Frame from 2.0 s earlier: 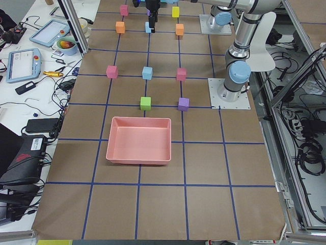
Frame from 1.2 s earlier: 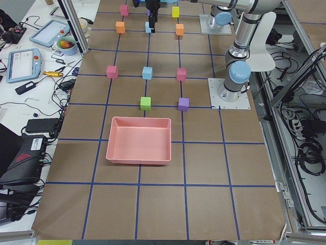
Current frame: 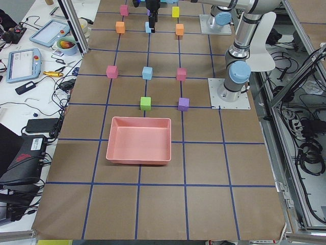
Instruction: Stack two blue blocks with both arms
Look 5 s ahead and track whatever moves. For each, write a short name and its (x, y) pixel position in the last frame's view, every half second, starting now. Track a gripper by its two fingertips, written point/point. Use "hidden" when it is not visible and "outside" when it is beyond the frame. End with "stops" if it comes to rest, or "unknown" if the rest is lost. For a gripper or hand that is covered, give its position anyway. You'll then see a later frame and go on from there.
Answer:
right gripper: (153, 33)/(153, 28) (153, 33)/(153, 28) (153, 33)/(153, 28) (153, 33)/(153, 28) (153, 33)/(153, 28) (153, 33)/(153, 28) (152, 36)/(152, 30) (147, 49)/(147, 43) (144, 59)/(145, 53) (144, 66)/(145, 61) (145, 74)/(146, 68)
left gripper: (155, 22)/(155, 18) (152, 21)/(152, 17) (148, 20)/(148, 15) (145, 19)/(145, 15) (146, 23)/(147, 18) (147, 26)/(148, 22) (147, 29)/(148, 25) (144, 30)/(145, 26) (141, 33)/(142, 29) (139, 38)/(140, 33) (137, 42)/(137, 38)

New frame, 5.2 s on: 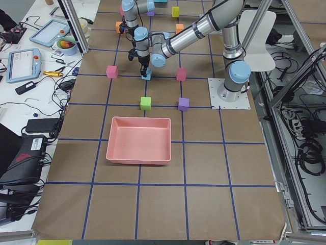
light blue block: (147, 73) (141, 67) (140, 59) (139, 51) (138, 44) (138, 38) (139, 38) (139, 39) stops
right gripper: (145, 77)/(146, 71) (139, 70)/(140, 64) (138, 61)/(139, 56) (137, 53)/(138, 48) (136, 46)/(137, 41) (136, 40)/(137, 35) (137, 40)/(138, 35) (138, 41)/(138, 36) stops
left gripper: (136, 44)/(137, 39) (137, 48)/(138, 43) (137, 40)/(138, 35) (137, 30)/(137, 25) outside outside outside outside outside outside outside

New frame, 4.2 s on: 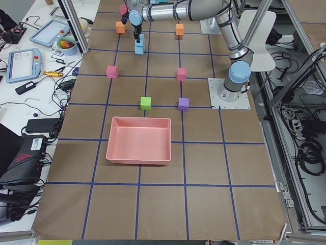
right gripper: (138, 42)/(139, 37) (138, 43)/(138, 38) (137, 44)/(138, 39) (137, 44)/(138, 39) (137, 44)/(138, 39) (137, 44)/(138, 38) (140, 38)/(140, 33) (148, 30)/(148, 25) (151, 31)/(151, 25) (146, 33)/(146, 28) (140, 35)/(141, 29)

